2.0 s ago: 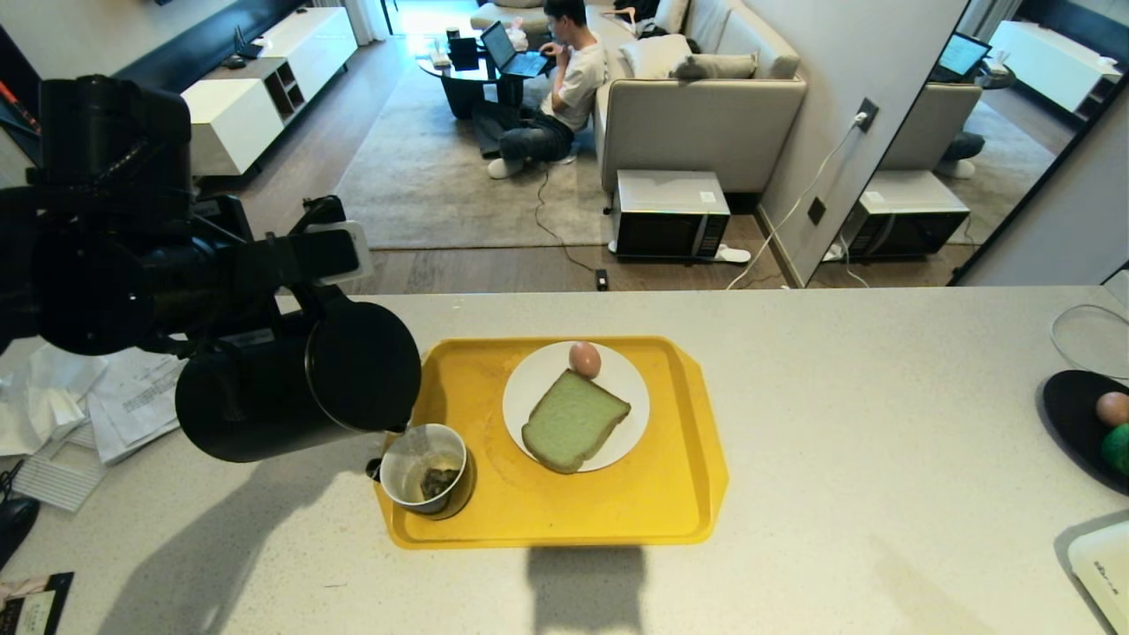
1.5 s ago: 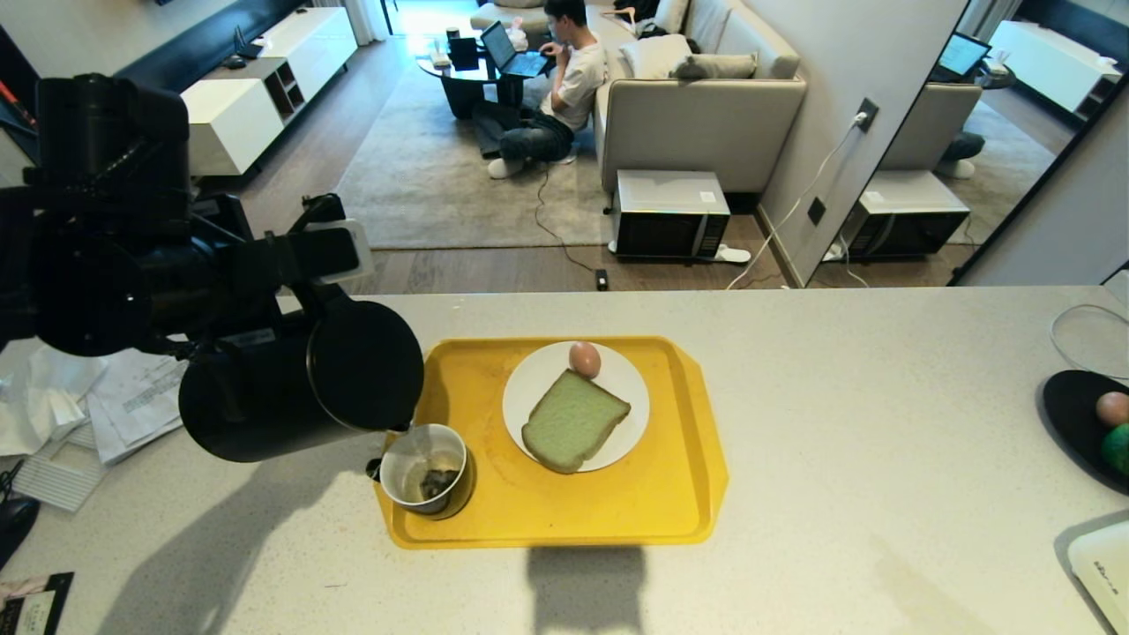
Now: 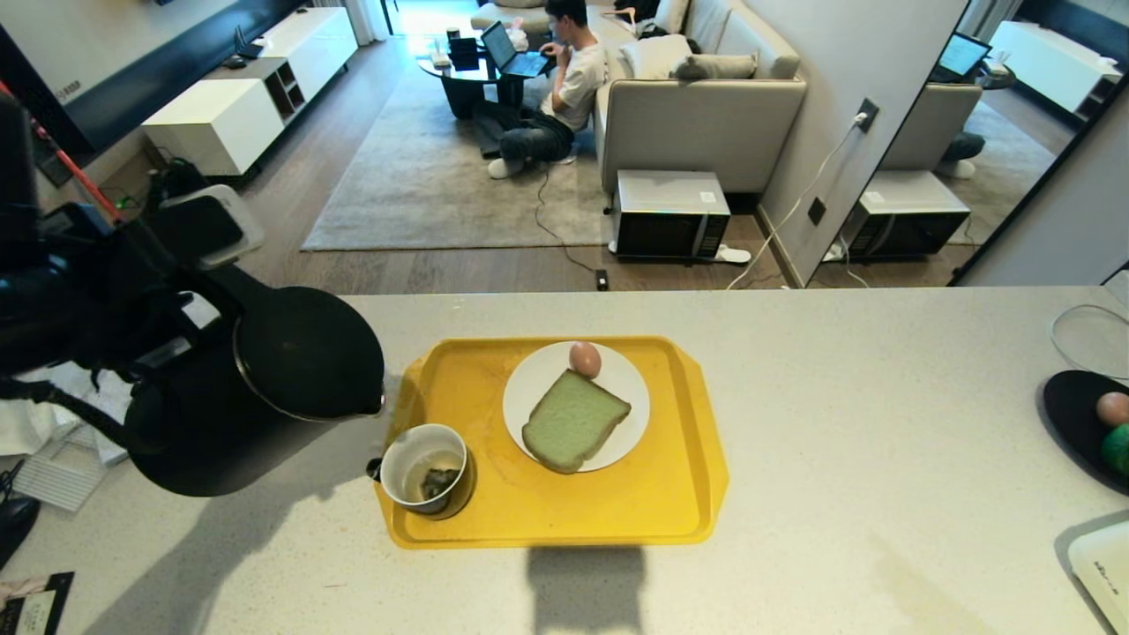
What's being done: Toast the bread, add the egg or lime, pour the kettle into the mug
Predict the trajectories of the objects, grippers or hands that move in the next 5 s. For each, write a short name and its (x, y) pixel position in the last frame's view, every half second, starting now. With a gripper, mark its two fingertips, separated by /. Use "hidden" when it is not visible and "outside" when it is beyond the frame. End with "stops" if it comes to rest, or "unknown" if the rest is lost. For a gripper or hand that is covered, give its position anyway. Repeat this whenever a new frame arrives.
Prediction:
black electric kettle: (254, 385) (229, 374) (211, 365) (223, 356) (254, 349) (293, 336) (310, 339) (318, 343) (326, 347) stops
robot's left gripper: (166, 277)/(182, 295) (100, 300)/(121, 314) (107, 281)/(127, 291) (125, 295)/(144, 301) (163, 290)/(180, 295) (211, 289)/(227, 294) (232, 287)/(247, 292) (227, 303)/(242, 306) (247, 313)/(261, 316) (230, 318)/(276, 328) (212, 365)/(280, 378)

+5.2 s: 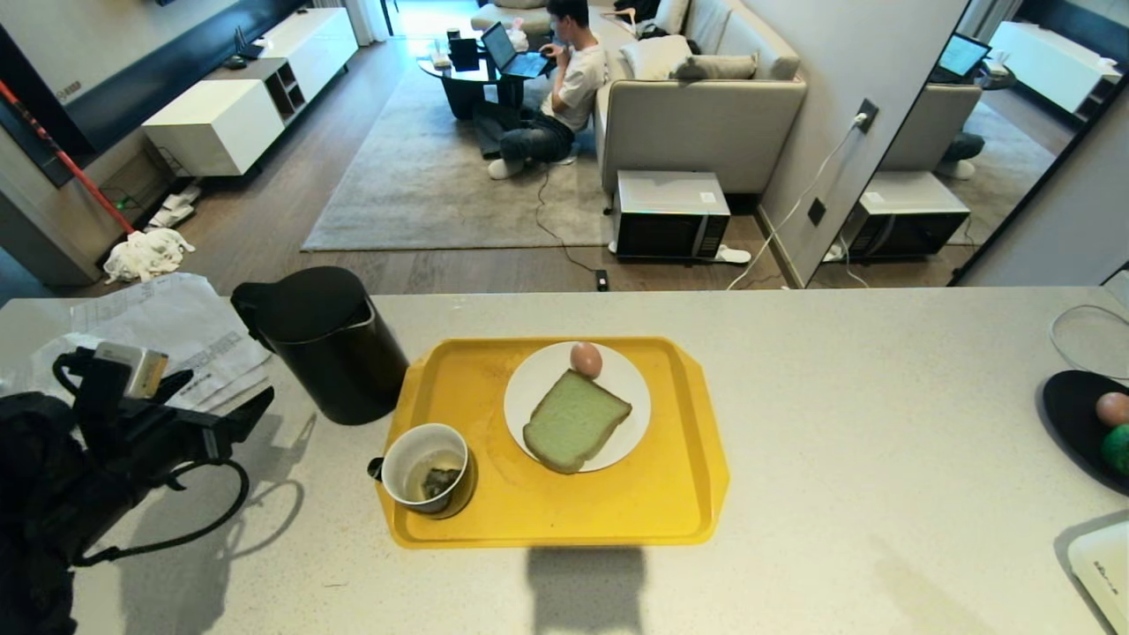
robot's left gripper: (195, 381)/(271, 395) (149, 374)/(212, 386) (98, 337)/(101, 338) outside/(1, 303) outside/(1, 454) outside outside outside outside outside outside

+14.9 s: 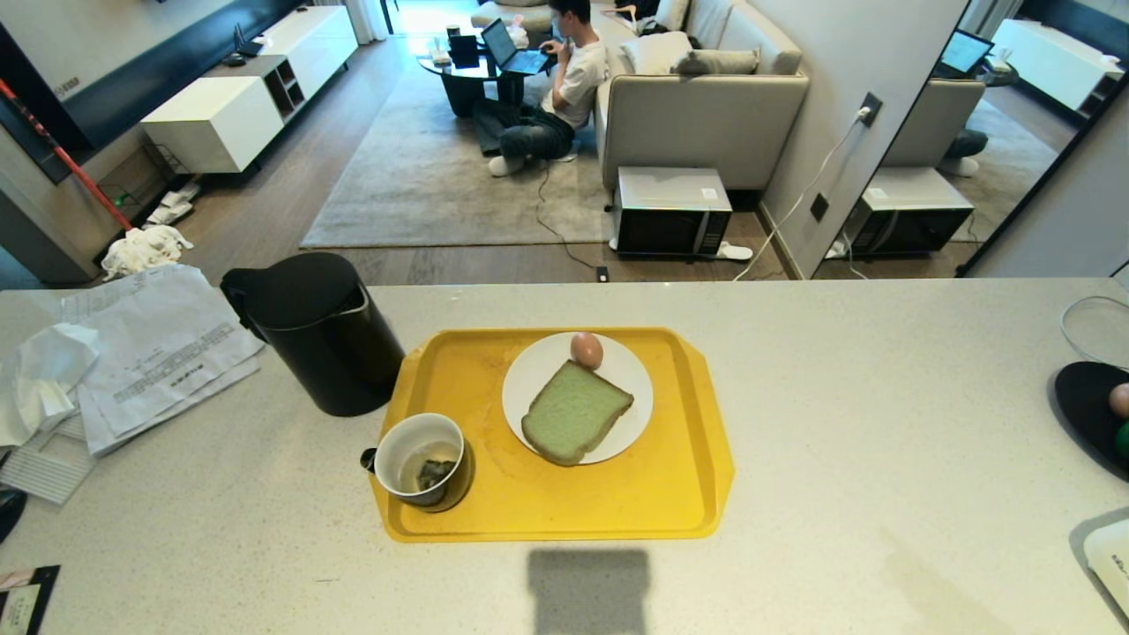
black electric kettle: (319, 332) (326, 329) (325, 330) (364, 330) (361, 333) (356, 328) (352, 320) (345, 306) (343, 297) stops

